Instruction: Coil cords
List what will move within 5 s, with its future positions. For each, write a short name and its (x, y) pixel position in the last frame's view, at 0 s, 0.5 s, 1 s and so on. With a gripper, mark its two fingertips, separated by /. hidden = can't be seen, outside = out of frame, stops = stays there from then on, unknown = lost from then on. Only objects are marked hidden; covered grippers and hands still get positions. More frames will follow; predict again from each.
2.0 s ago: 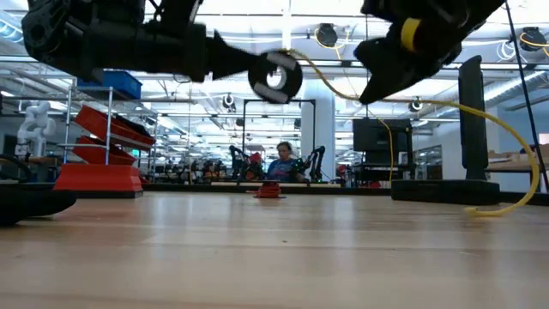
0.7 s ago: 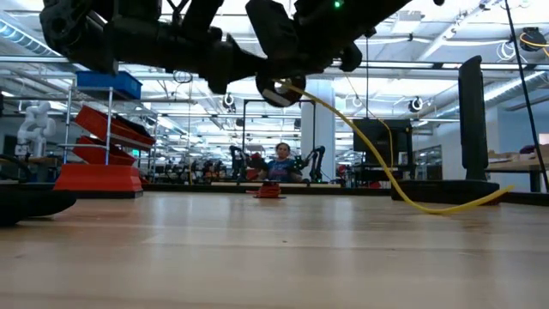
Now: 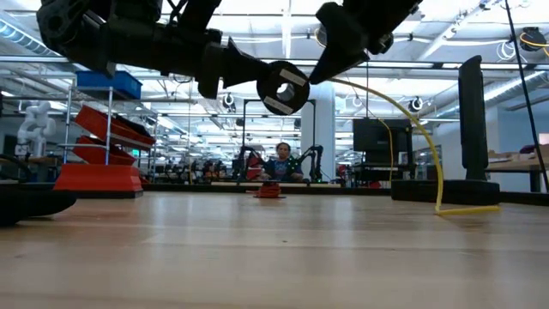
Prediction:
black spool: (283, 88) (285, 73) (287, 58) (288, 46) (288, 46) (288, 46) (288, 42) (287, 34) (286, 29) (287, 36) (287, 42)
yellow cord: (412, 119) (398, 121) (384, 122) (375, 117) (379, 107) (381, 106) (368, 113) (344, 126) (320, 136) (296, 132) (281, 130)
robot's left gripper: (276, 68)/(276, 68) (279, 52)/(279, 52) (279, 37)/(279, 37) (278, 33)/(278, 33) (278, 34)/(278, 34) (278, 34)/(278, 34) (278, 33)/(278, 33) (278, 27)/(278, 27) (273, 15)/(273, 15) (275, 22)/(275, 22) (276, 30)/(276, 30)
robot's right gripper: (319, 84)/(319, 84) (321, 91)/(322, 91) (329, 99)/(331, 98) (351, 112)/(353, 111) (365, 102)/(367, 100) (371, 107)/(372, 107) (383, 117)/(384, 116) (377, 120)/(377, 120) (306, 138)/(306, 138) (276, 116)/(277, 116) (267, 107)/(267, 107)

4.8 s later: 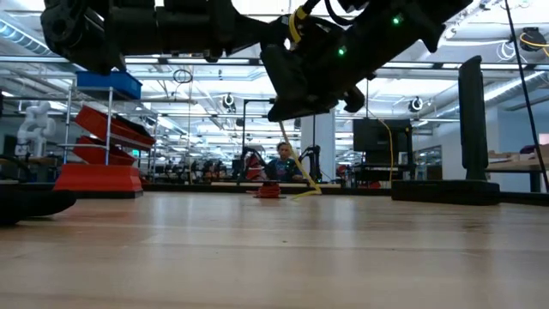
black spool: (287, 40) (287, 44) (286, 53) (285, 68) (284, 82) (280, 101) (279, 103) (279, 69) (275, 37) (275, 34) (274, 31)
yellow cord: (282, 129) (278, 132) (277, 130) (277, 133) (278, 136) (297, 140) (335, 139) (348, 126) (356, 101) (377, 62) (399, 24)
robot's left gripper: (276, 28)/(276, 28) (277, 34)/(277, 34) (277, 45)/(277, 45) (278, 52)/(278, 52) (277, 70)/(277, 70) (273, 92)/(273, 92) (272, 86)/(272, 86) (271, 59)/(271, 59) (265, 19)/(265, 19) stops
robot's right gripper: (275, 117)/(275, 117) (266, 103)/(266, 103) (264, 95)/(264, 95) (263, 90)/(263, 90) (261, 92)/(261, 92) (264, 85)/(264, 85) (313, 98)/(313, 98) (320, 99)/(321, 99) (328, 102)/(328, 101) (342, 92)/(342, 91) (361, 63)/(363, 61)

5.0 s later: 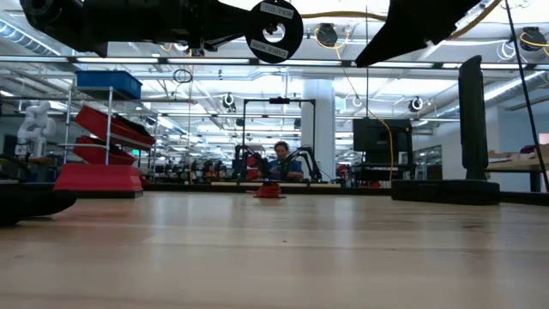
black spool: (274, 31) (274, 31) (274, 31) (274, 31) (275, 29) (278, 19) (284, 36) (287, 50) (288, 50) (286, 65) (283, 81)
yellow cord: (399, 24) (383, 7) (319, 5) (317, 5) (321, 10) (343, 37) (335, 54) (330, 69) (341, 86) (321, 82) (306, 78)
robot's left gripper: (265, 20)/(265, 20) (265, 20)/(265, 20) (265, 20)/(265, 20) (265, 20)/(265, 20) (265, 20)/(265, 20) outside (274, 30)/(274, 30) (277, 43)/(277, 43) (278, 40)/(278, 40) (276, 51)/(276, 51) (274, 73)/(274, 73)
robot's right gripper: (361, 63)/(363, 61) (373, 30)/(375, 28) (383, 8)/(385, 7) outside (391, 2)/(391, 2) (341, 49)/(341, 49) (287, 62)/(287, 62) (282, 78)/(282, 78) (299, 103)/(299, 103) (273, 92)/(273, 92) (265, 86)/(265, 86)

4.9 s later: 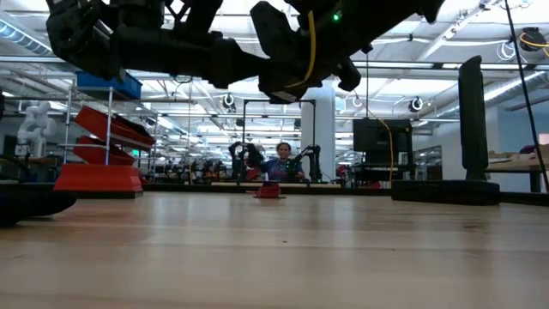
black spool: (284, 77) (280, 95) (273, 115) (267, 128) (270, 122) (272, 118) (273, 117) (272, 113) (275, 98) (280, 74) (285, 49)
yellow cord: (306, 78) (306, 78) (305, 76) (316, 82) (336, 92) (346, 94) (354, 94) (365, 96) (363, 95) (355, 94) (348, 93)
robot's left gripper: (275, 67)/(275, 67) (274, 85)/(274, 85) (269, 104)/(269, 104) (265, 114)/(265, 114) (267, 99)/(267, 99) (268, 97)/(268, 97) (269, 94)/(269, 94) (269, 94)/(269, 94) (271, 81)/(271, 81) (274, 61)/(274, 61) (277, 42)/(277, 42)
robot's right gripper: (267, 87)/(267, 87) (264, 87)/(264, 87) (254, 93)/(254, 93) (278, 97)/(279, 98) (297, 108)/(297, 109) (306, 116)/(306, 116) (316, 125)/(315, 125) (323, 131)/(323, 131) (321, 128)/(321, 127) (308, 127)/(308, 127) (293, 120)/(294, 120)

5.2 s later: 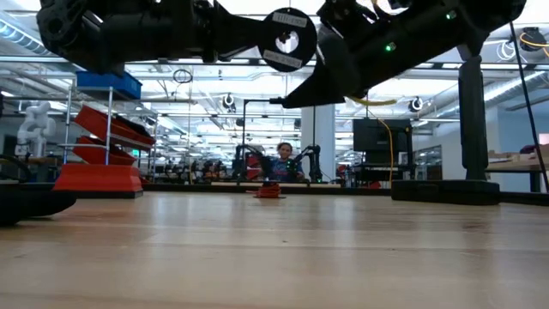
black spool: (287, 39) (287, 30) (287, 39) (284, 82) (282, 89) (279, 104) (273, 125) (262, 151) (241, 177) (223, 176) (223, 177)
yellow cord: (345, 93) (329, 84) (324, 77) (333, 116) (347, 146) (348, 172) (335, 194) (330, 200) (315, 199) (305, 196) (305, 196)
robot's left gripper: (278, 28)/(278, 28) (277, 23)/(277, 23) (277, 34)/(277, 34) (275, 75)/(275, 75) (273, 90)/(273, 90) (272, 95)/(272, 95) (268, 114)/(268, 114) (262, 136)/(262, 136) (256, 146)/(255, 148) (261, 138)/(260, 139) (240, 142)/(240, 147)
robot's right gripper: (287, 104)/(288, 104) (276, 81)/(277, 81) (281, 102)/(281, 102) (306, 154)/(306, 155) (344, 174)/(344, 174) (336, 127)/(343, 125) (322, 121)/(332, 119) (319, 129)/(327, 128) (314, 135)/(322, 135) stops

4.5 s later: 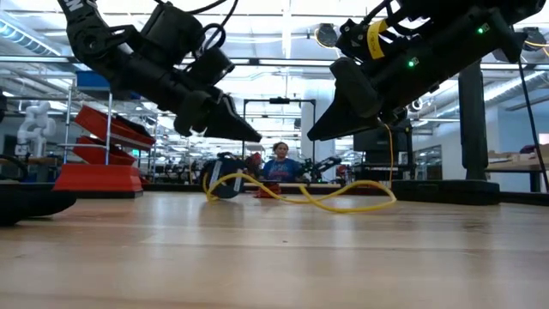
black spool: (223, 176) (223, 177) (223, 177) (230, 178) (265, 177) (299, 177) (323, 179) (321, 179) (312, 188) (305, 190) (300, 190)
yellow cord: (305, 196) (305, 196) (305, 196) (308, 196) (327, 198) (347, 201) (356, 202) (356, 202) (359, 202) (341, 199) (328, 193)
robot's left gripper: (261, 138)/(260, 139) (240, 142)/(240, 147) (216, 158)/(217, 165) (223, 188)/(227, 197) (253, 165)/(254, 171) (306, 163)/(307, 173) (323, 174)/(322, 195) (320, 152)/(314, 179) (292, 144)/(286, 164) (253, 183)/(241, 208) (249, 172)/(241, 195)
robot's right gripper: (314, 136)/(321, 136) (314, 138)/(321, 138) (313, 137)/(320, 137) (313, 136)/(320, 137) (334, 158)/(340, 157) (380, 179)/(386, 175) (424, 180)/(432, 177) (430, 205)/(438, 205) (420, 207)/(421, 207) (387, 199)/(387, 199) (364, 188)/(364, 188)

